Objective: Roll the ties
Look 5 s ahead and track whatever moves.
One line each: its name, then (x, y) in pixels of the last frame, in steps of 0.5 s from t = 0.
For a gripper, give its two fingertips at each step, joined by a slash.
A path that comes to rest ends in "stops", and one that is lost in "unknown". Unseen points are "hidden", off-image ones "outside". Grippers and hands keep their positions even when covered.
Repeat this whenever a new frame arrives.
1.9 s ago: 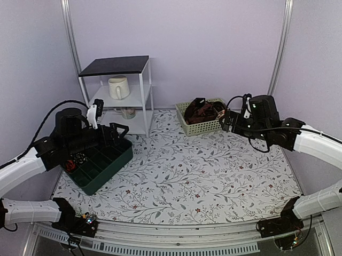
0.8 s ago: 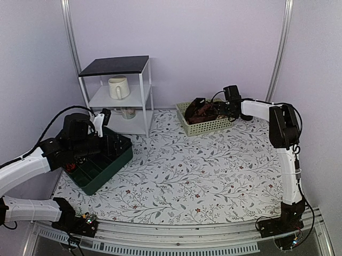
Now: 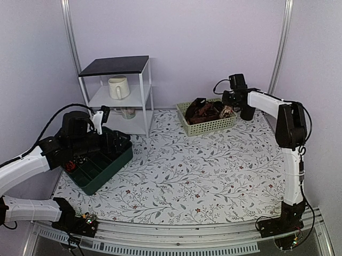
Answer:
floral patterned tie: (227, 111) (229, 91) (222, 86) (201, 89) (195, 108) (213, 145) (233, 162) (239, 161) (239, 164) (235, 168) (214, 171)
robot's left gripper: (114, 136)/(130, 138) (123, 140)/(136, 143) (125, 132)/(136, 137) (125, 128)/(136, 134) (124, 128)/(134, 134) (129, 138)/(139, 143) (154, 143)/(164, 149) (176, 159)/(181, 166) (177, 162)/(182, 167) (175, 164)/(175, 164) (152, 168)/(152, 168)
robot's right gripper: (227, 100)/(230, 100) (235, 66)/(237, 66) (224, 65)/(226, 66) (196, 80)/(197, 81) (198, 53)/(197, 55) (233, 108)/(235, 109) (260, 103)/(263, 105) (261, 107)/(263, 108) (262, 108)/(265, 109) (260, 119)/(264, 120) (257, 139)/(266, 144)

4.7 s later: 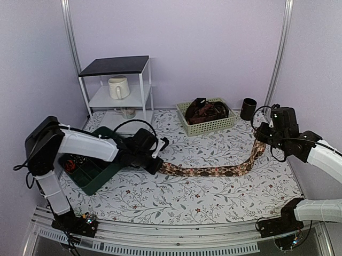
floral patterned tie: (223, 171) (206, 172) (195, 171) (189, 169) (185, 167) (194, 161) (204, 165) (210, 178) (216, 192) (214, 180) (211, 169)
robot's left gripper: (160, 165)/(160, 165) (144, 164)/(144, 164) (118, 148)/(118, 148) (120, 151)/(121, 151) (121, 147)/(121, 147) (127, 133)/(127, 133) (153, 179)/(153, 180) (157, 212)/(157, 213) (151, 240)/(150, 240) (149, 206)/(149, 207) (150, 196)/(150, 196)
robot's right gripper: (257, 130)/(262, 131) (255, 140)/(267, 146) (253, 146)/(261, 151) (241, 146)/(247, 153) (234, 150)/(241, 158) (236, 135)/(237, 135) (249, 148)/(250, 148) (260, 159)/(261, 160) (261, 160)/(261, 161) (254, 140)/(254, 140) (257, 135)/(257, 135)

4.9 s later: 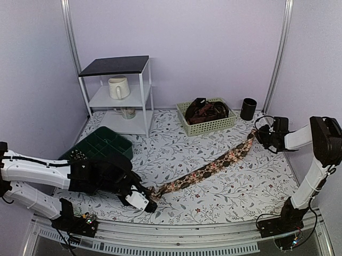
floral patterned tie: (211, 169) (211, 171) (211, 172) (211, 172) (209, 173) (209, 173) (206, 173) stops
robot's left gripper: (150, 193)/(150, 193) (150, 213)/(149, 215) (152, 211)/(147, 219) (154, 192)/(152, 203) (157, 199)/(156, 207) (154, 200)/(153, 208) (153, 189)/(153, 191) (155, 181)/(156, 186) (142, 172)/(149, 178) (136, 183)/(143, 188) (139, 182)/(146, 187)
robot's right gripper: (256, 133)/(256, 133) (259, 146)/(261, 150) (263, 148)/(266, 156) (238, 146)/(244, 155) (234, 155)/(240, 163) (236, 156)/(240, 162) (232, 152)/(233, 153) (238, 151)/(238, 152) (237, 150)/(238, 151) (239, 151)/(239, 152) (242, 155)/(243, 156)

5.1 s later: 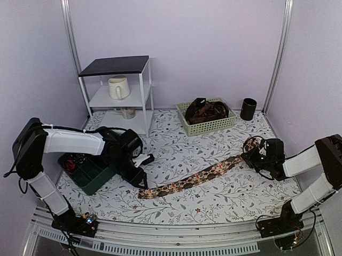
floral patterned tie: (205, 175) (206, 175) (207, 174) (210, 171) (212, 170) (212, 170) (214, 167) (217, 165) (222, 174) (223, 184) (222, 188)
robot's left gripper: (139, 184)/(146, 188) (138, 187)/(145, 191) (148, 190)/(149, 191) (161, 168)/(161, 169) (145, 174)/(153, 176) (151, 193)/(160, 193) (155, 191)/(161, 191) (165, 164)/(165, 164) (170, 219)/(170, 219) (168, 228)/(168, 228) (165, 225)/(164, 226)
robot's right gripper: (242, 155)/(243, 156) (243, 154)/(244, 155) (243, 153)/(244, 154) (248, 146)/(248, 147) (247, 145)/(248, 146) (247, 145)/(248, 146) (247, 146)/(248, 147) (250, 140)/(251, 141) (247, 144)/(248, 146) (253, 140)/(257, 149) (256, 147)/(259, 153)

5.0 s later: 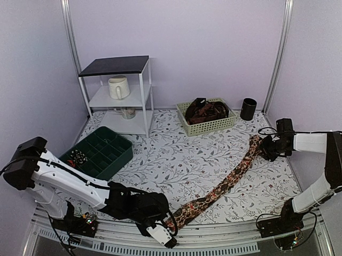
floral patterned tie: (222, 188) (215, 184) (216, 181) (213, 183) (214, 182) (213, 181) (213, 180) (215, 179) (216, 178) (216, 178) (213, 177)
robot's left gripper: (166, 226)/(165, 226) (151, 209)/(151, 209) (152, 199)/(148, 209) (163, 179)/(166, 185) (155, 202)/(155, 202) (150, 197)/(150, 197) (146, 178)/(151, 180) (151, 204)/(155, 206) (153, 208)/(155, 209) (152, 206)/(154, 207) (142, 187)/(147, 190)
robot's right gripper: (256, 148)/(260, 153) (257, 154)/(258, 155) (259, 152)/(261, 155) (254, 147)/(256, 149) (259, 153)/(260, 154) (259, 152)/(260, 154) (258, 140)/(260, 143) (244, 143)/(247, 146) (228, 164)/(230, 165) (212, 189)/(212, 189) (191, 192)/(192, 192)

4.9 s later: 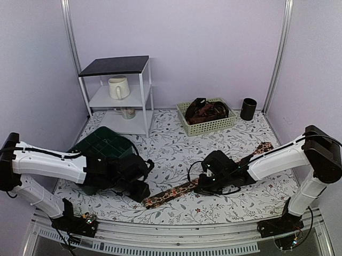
floral patterned tie: (213, 177) (213, 177) (213, 176) (214, 175) (216, 173) (216, 172) (218, 165) (220, 163) stops
robot's left gripper: (144, 192)/(149, 194) (118, 155)/(124, 155) (99, 136)/(106, 135) (109, 139)/(112, 138) (144, 149)/(144, 149) (152, 157)/(152, 157) (150, 164)/(150, 164) (148, 166)/(149, 167) (147, 169)/(148, 169) (146, 176)/(146, 176) (145, 175)/(146, 175)
robot's right gripper: (195, 191)/(195, 191) (171, 201)/(172, 201) (152, 199)/(153, 198) (153, 173)/(154, 173) (199, 158)/(199, 158) (250, 150)/(250, 150) (261, 153)/(261, 153) (264, 155)/(265, 155) (236, 147)/(237, 147) (179, 151)/(180, 151) (164, 166)/(164, 166)

